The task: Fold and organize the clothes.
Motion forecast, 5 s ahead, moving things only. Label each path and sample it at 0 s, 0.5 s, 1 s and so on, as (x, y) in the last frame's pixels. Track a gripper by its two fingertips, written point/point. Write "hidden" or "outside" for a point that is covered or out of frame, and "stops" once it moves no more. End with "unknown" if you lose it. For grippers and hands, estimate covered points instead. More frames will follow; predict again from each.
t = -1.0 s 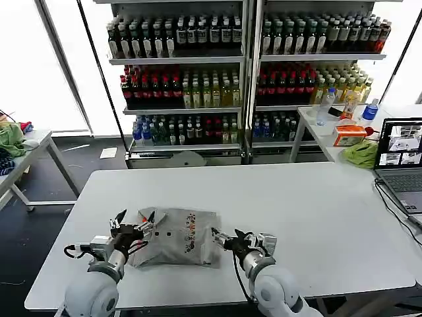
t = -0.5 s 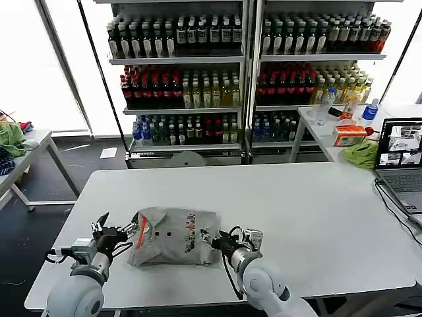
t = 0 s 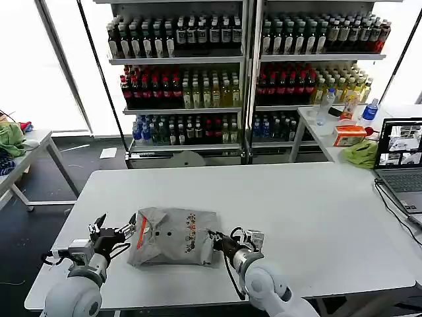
folded gray polo shirt: (173, 237) (192, 235) (211, 231) (222, 228) (226, 228) stops
robot's left gripper: (111, 215)/(135, 214) (107, 214)/(132, 213) (112, 215)/(136, 213) (111, 217)/(135, 216) (115, 219)/(140, 217) (116, 221)/(141, 220) (116, 221)/(140, 220) (117, 221)/(142, 220) (115, 221)/(140, 219) (119, 214)/(145, 212) (118, 211)/(145, 209)
robot's right gripper: (211, 232)/(211, 232) (220, 231)/(220, 231) (248, 221)/(248, 221) (252, 217)/(271, 217) (242, 216)/(263, 214) (237, 227)/(257, 228) (240, 235)/(260, 237) (243, 240)/(264, 242) (257, 224)/(279, 226) (311, 203)/(339, 205) (328, 202)/(357, 205)

